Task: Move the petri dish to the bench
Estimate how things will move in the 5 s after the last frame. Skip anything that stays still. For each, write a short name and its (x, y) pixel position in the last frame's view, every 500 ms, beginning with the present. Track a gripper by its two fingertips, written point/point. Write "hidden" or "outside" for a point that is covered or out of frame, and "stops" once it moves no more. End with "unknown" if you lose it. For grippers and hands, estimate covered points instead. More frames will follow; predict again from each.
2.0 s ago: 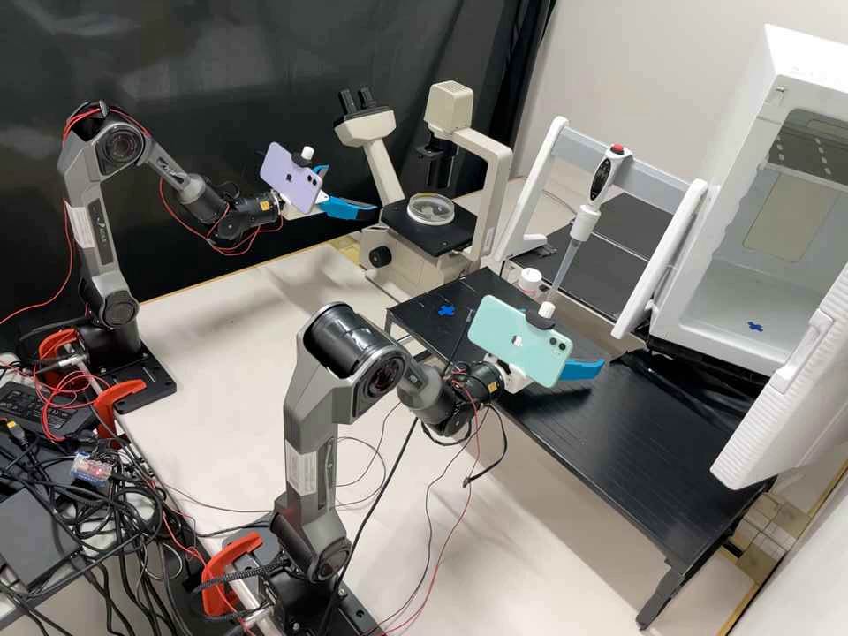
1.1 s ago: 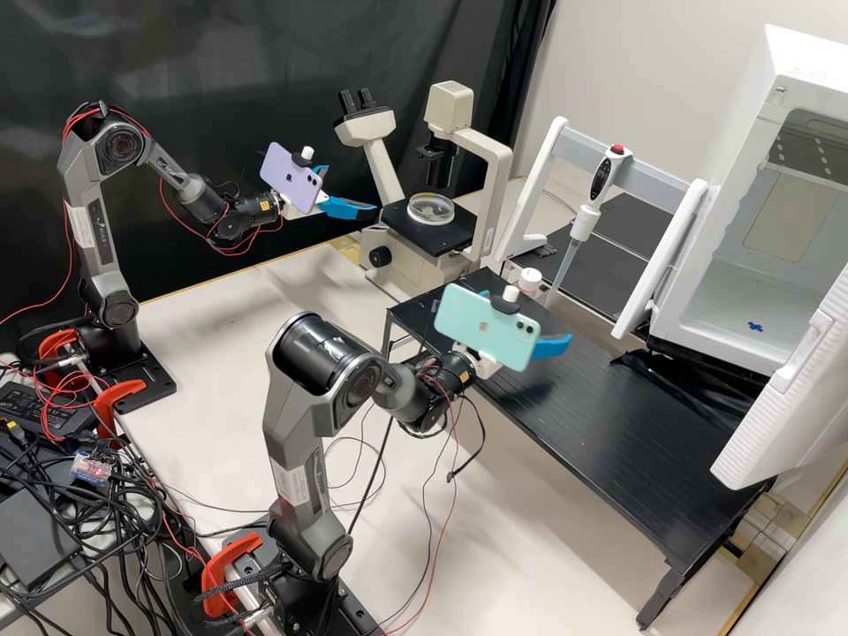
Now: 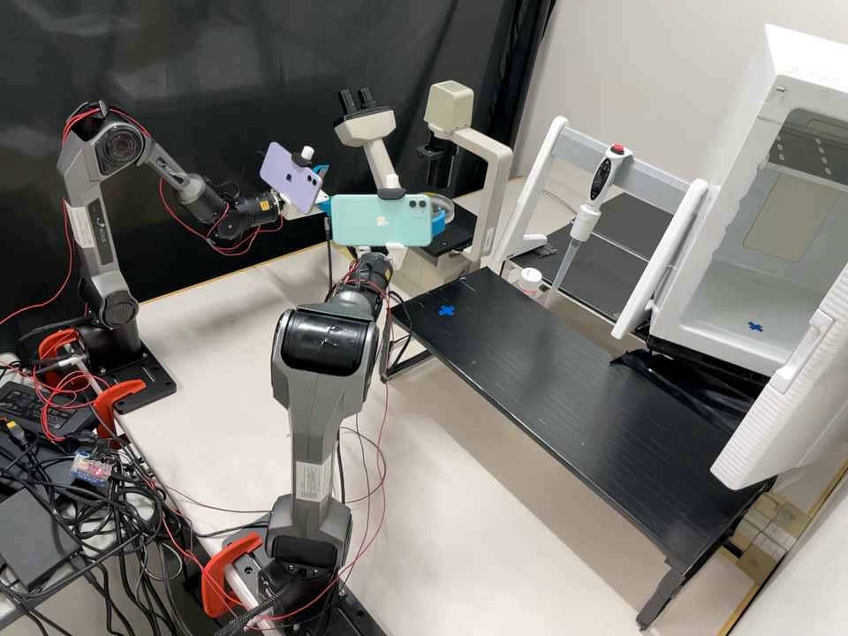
robot's right gripper: (444, 215)/(370, 208) (445, 202)/(376, 197) (460, 213)/(396, 201) (455, 210)/(392, 198) (453, 211)/(391, 198) (454, 213)/(393, 199) (459, 217)/(399, 198) (467, 207)/(405, 188) (462, 211)/(401, 197) (460, 222)/(400, 204) (450, 219)/(409, 206)

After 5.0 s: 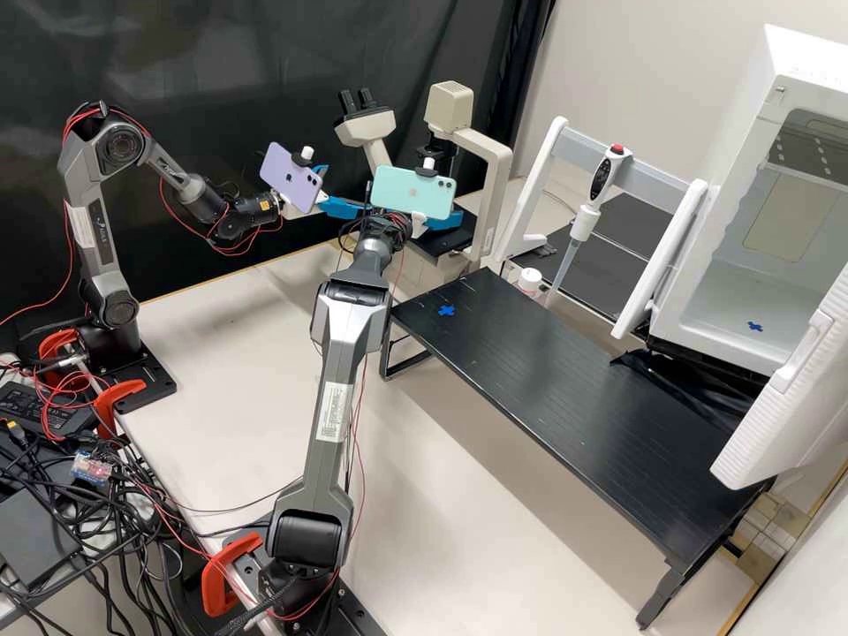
clear round petri dish: (431, 208) (431, 208) (431, 208) (430, 209) (427, 213) (424, 221) (437, 237) (460, 260) (470, 291) (469, 299) (464, 302)
robot's right gripper: (450, 219)/(409, 206) (450, 219)/(409, 206) (450, 219)/(410, 206) (449, 223)/(409, 210) (450, 224)/(408, 212) (448, 223)/(404, 213) (465, 229)/(419, 216) (488, 268)/(442, 252) (496, 300)/(450, 283) (496, 306)/(450, 290) (488, 308)/(442, 291)

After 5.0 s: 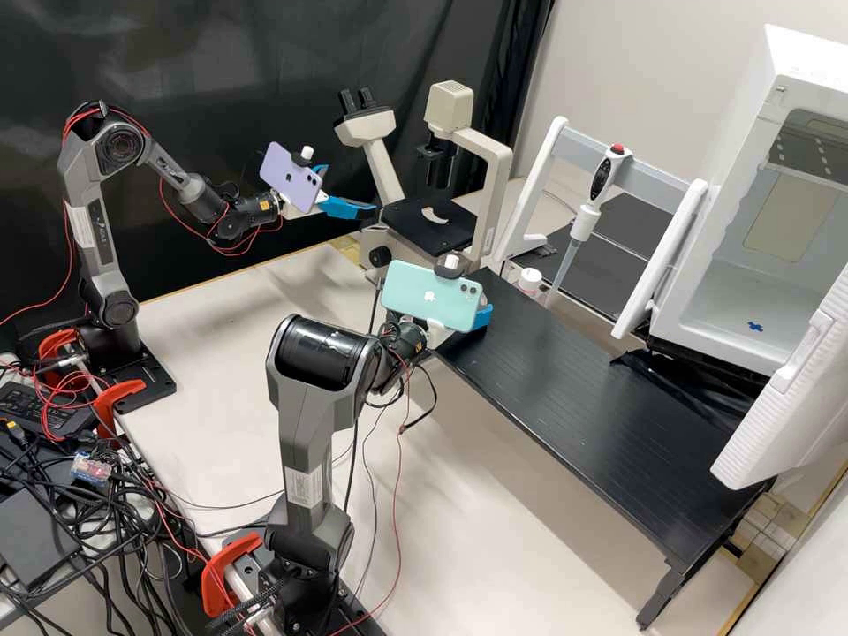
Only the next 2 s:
robot's right gripper: (488, 308)/(442, 291) (477, 307)/(430, 289) (486, 312)/(418, 288) (486, 306)/(416, 284) (500, 279)/(427, 249)

